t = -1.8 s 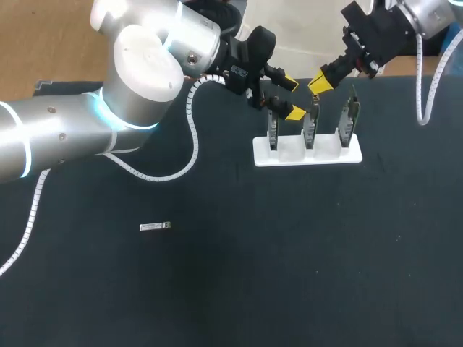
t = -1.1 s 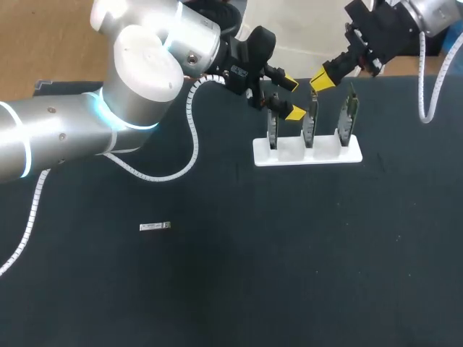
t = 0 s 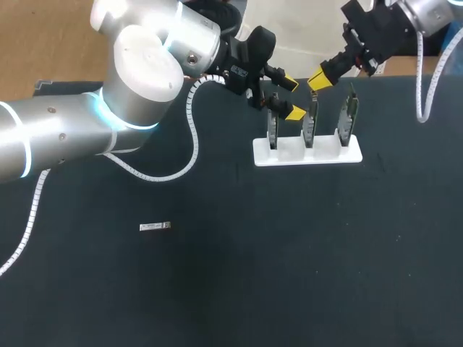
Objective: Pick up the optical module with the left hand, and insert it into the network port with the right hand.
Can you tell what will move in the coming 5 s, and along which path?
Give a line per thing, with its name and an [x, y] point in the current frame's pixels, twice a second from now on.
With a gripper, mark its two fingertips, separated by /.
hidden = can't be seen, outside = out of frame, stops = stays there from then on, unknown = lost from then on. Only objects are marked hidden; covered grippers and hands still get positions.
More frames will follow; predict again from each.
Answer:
robot's left gripper: [295, 88]/[302, 114] [295, 88]/[302, 114] [295, 88]/[302, 114] [295, 88]/[302, 114] [295, 88]/[302, 114] [295, 88]/[302, 114] [295, 88]/[302, 114] [295, 88]/[302, 114] [295, 88]/[302, 114] [295, 88]/[302, 114] [301, 60]/[308, 90]
robot's right gripper: [311, 85]/[311, 85] [310, 86]/[310, 86] [311, 89]/[311, 88] [310, 85]/[310, 85] [333, 76]/[333, 76] [365, 75]/[365, 75] [372, 83]/[372, 82] [373, 80]/[373, 79] [377, 88]/[369, 73] [379, 93]/[367, 70] [379, 93]/[367, 70]

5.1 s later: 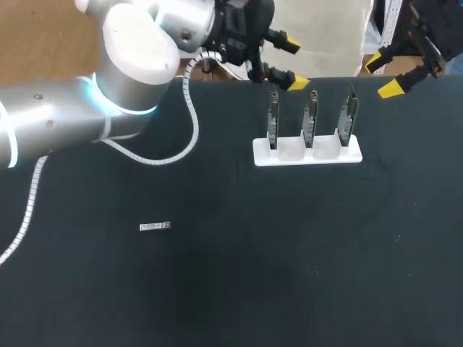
silver optical module: [155, 226] [155, 226] [155, 226] [155, 226] [155, 226] [155, 226] [155, 226] [155, 226] [155, 226] [160, 219] [165, 212]
robot's left gripper: [298, 51]/[305, 83] [244, 30]/[255, 69] [178, 84]/[187, 122] [136, 140]/[140, 175] [140, 171]/[141, 209] [142, 200]/[144, 237] [145, 209]/[147, 245] [148, 216]/[150, 252] [148, 220]/[150, 256] [146, 223]/[147, 254] [154, 227]/[154, 232]

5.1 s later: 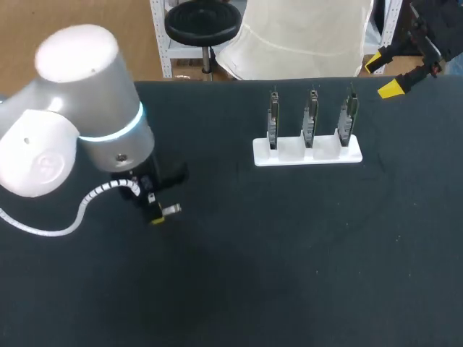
silver optical module: [166, 211] [191, 130] [215, 48] [278, 27] [318, 27] [340, 35] [347, 43] [352, 48] [355, 53] [358, 57] [360, 60]
robot's left gripper: [157, 219]/[158, 224] [162, 138]/[165, 143] [208, 56]/[210, 60] [271, 34]/[272, 39] [313, 35]/[314, 40] [336, 45]/[338, 49] [344, 53]/[345, 57] [349, 58]/[351, 62] [355, 67]/[356, 71] [358, 68]/[359, 71] [356, 71]/[358, 74]

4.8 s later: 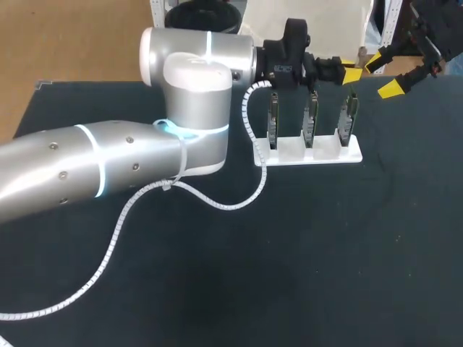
robot's right gripper: [379, 93]/[367, 70] [379, 93]/[367, 70] [379, 93]/[367, 70] [383, 82]/[372, 57] [381, 69]/[368, 44] [371, 67]/[356, 44] [367, 68]/[351, 45] [365, 69]/[349, 46] [363, 66]/[350, 47] [358, 58]/[355, 54] [357, 57]/[355, 54]

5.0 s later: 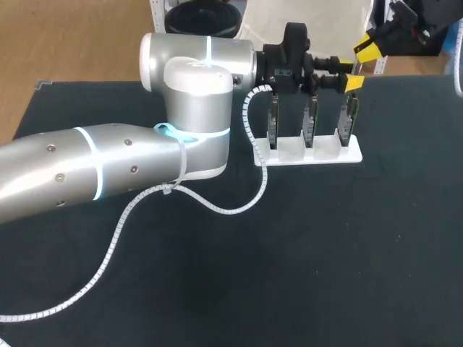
silver optical module: [358, 64] [356, 66] [357, 64] [357, 64] [358, 64] [358, 64] [359, 64] [359, 69] [359, 75] [357, 80] [356, 82]
robot's left gripper: [355, 70]/[360, 79] [346, 64]/[359, 88] [333, 77]/[345, 100] [337, 74]/[347, 100] [335, 78]/[345, 102] [335, 83]/[345, 108] stops
robot's right gripper: [357, 57]/[355, 54] [356, 56]/[353, 52] [357, 54]/[354, 51] [357, 54]/[355, 50] [358, 54]/[356, 51] [358, 54]/[356, 50] [358, 55]/[356, 51] [360, 58]/[357, 54] [355, 67]/[353, 63] [358, 72]/[356, 68] [356, 75]/[354, 71]

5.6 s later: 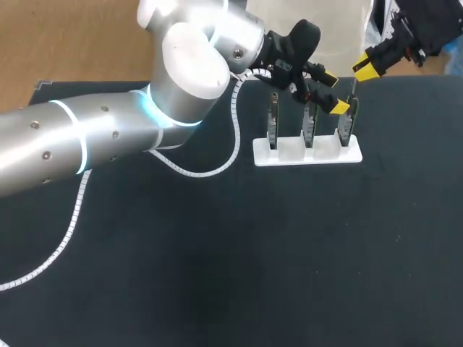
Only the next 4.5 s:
silver optical module: [354, 84] [353, 85] [353, 87] [353, 86] [354, 86] [354, 86] [354, 86] [353, 87] [353, 90] [352, 96]
robot's right gripper: [356, 76]/[354, 72] [355, 78]/[353, 74] [354, 81]/[352, 76] [366, 82]/[357, 60] [378, 74]/[366, 51] [367, 59]/[365, 55] [356, 62]/[356, 62] [354, 68]/[354, 67] [353, 73]/[353, 73] [352, 82]/[352, 82]

